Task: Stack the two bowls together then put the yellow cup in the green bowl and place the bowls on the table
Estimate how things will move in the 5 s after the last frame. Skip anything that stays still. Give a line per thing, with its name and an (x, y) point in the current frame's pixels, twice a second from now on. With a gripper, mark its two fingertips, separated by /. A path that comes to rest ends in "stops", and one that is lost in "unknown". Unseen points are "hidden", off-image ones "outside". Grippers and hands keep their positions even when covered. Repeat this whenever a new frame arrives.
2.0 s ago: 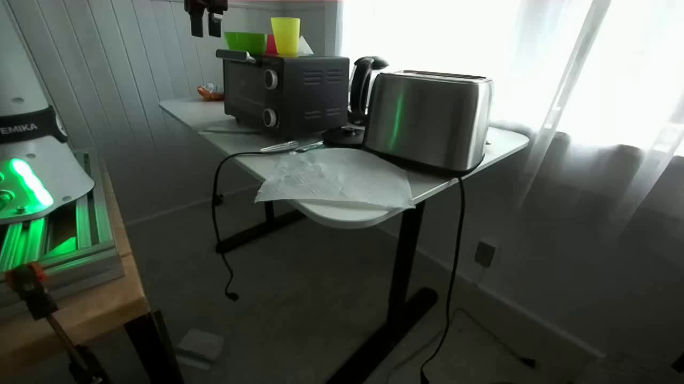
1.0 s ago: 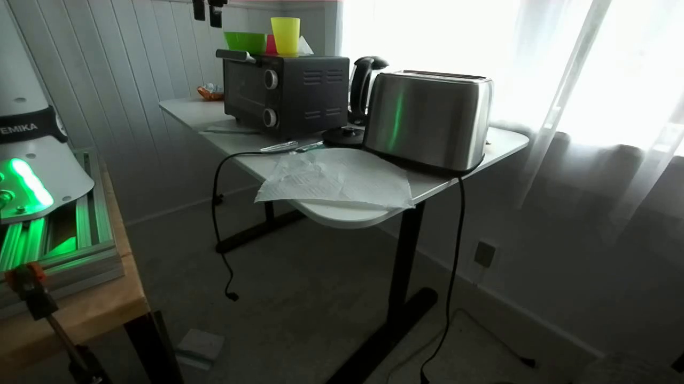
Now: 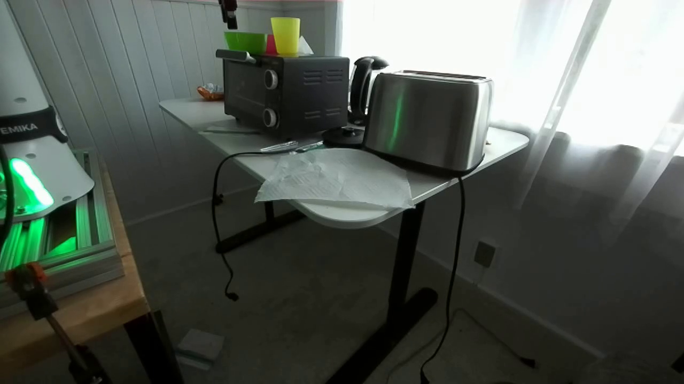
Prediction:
green bowl: (246, 44) (246, 44) (246, 44) (246, 44) (246, 43) (245, 40) (242, 31) (239, 20) (241, 16) (254, 17) (268, 21)
gripper: (233, 29)/(228, 23) (233, 28)/(229, 23) (232, 31)/(231, 26) (232, 34)/(235, 30) (235, 41)/(237, 39) (241, 40)/(241, 40) (244, 32)/(244, 31) (240, 21)/(240, 20) (239, 18)/(239, 17) (255, 14)/(255, 14) (266, 25)/(266, 24)

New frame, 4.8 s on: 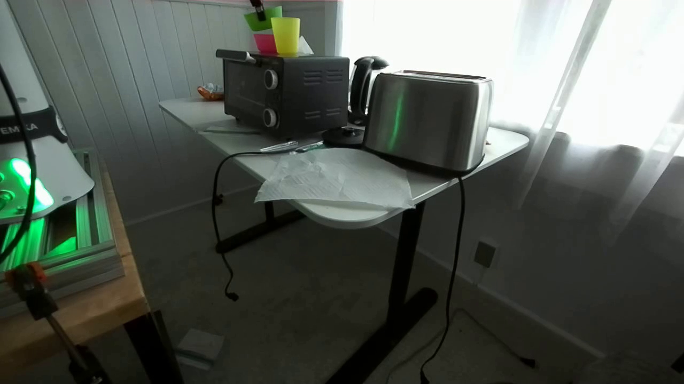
green bowl: (264, 18) (274, 25) (275, 35) stops
yellow cup: (285, 36) (285, 36) (285, 36) (285, 36) (285, 36) (285, 36) (285, 36) (285, 36) (285, 36) (284, 31) (283, 18)
gripper: (263, 20)/(263, 19) (273, 26)/(273, 25) (275, 34)/(275, 33) (271, 34)/(271, 33) (270, 33)/(270, 31) (271, 18)/(271, 13) (279, 3)/outside (284, 11)/(288, 9) (283, 23)/(286, 22) (283, 30)/(284, 29) (282, 11)/(282, 11)

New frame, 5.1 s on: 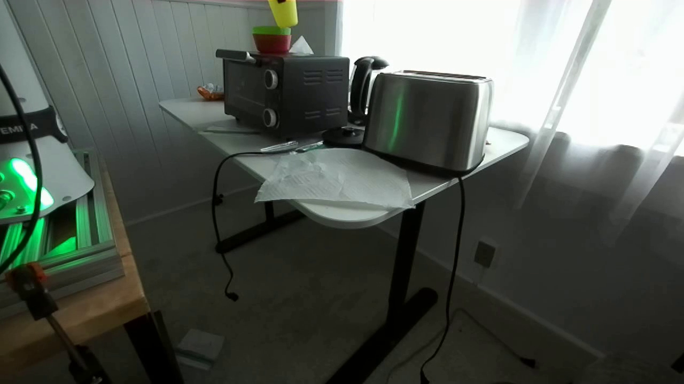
green bowl: (271, 36) (271, 36) (271, 36) (271, 36) (271, 37) (271, 39) (271, 39) (271, 39) (271, 39) (267, 38) (253, 33)
red bowl: (271, 44) (271, 44) (271, 44) (271, 44) (271, 44) (271, 44) (271, 44) (271, 44) (271, 44) (267, 42) (253, 38)
yellow cup: (283, 11) (277, 3) (259, 7) (259, 13) (267, 20) (270, 32) (270, 32) (269, 32) (268, 31) (265, 30) (253, 26)
gripper: (282, 1)/(282, 1) outside (259, 0)/outside (260, 8)/(260, 8) (269, 12)/(268, 12) (269, 15)/(267, 14) (266, 24)/(265, 22) (265, 34)/(268, 33) (267, 43)/(269, 42) (269, 42)/(269, 41) (259, 38)/(260, 38)

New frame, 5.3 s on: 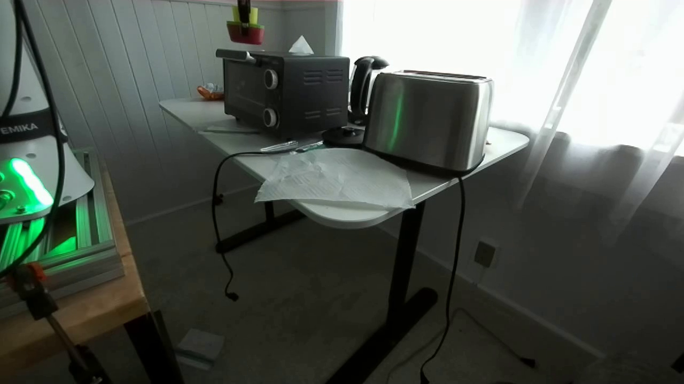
green bowl: (246, 31) (237, 30) (222, 31) (210, 42) (200, 58) (201, 65) (204, 74) (208, 83) (212, 93) stops
red bowl: (246, 35) (238, 34) (223, 36) (211, 45) (201, 61) (202, 69) (205, 78) (208, 87) (212, 96) stops
yellow cup: (246, 23) (238, 22) (223, 24) (212, 34) (203, 50) (204, 58) (207, 68) (210, 78) (213, 87) stops
gripper: (247, 36)/(247, 35) (239, 35)/(238, 35) (230, 37)/(230, 36) (211, 42)/(210, 41) (207, 63)/(206, 63) (207, 72)/(206, 71) (210, 78)/(209, 77) (212, 92)/(211, 91) (214, 99)/(214, 98) (219, 92)/(216, 87) (219, 75)/(213, 66)

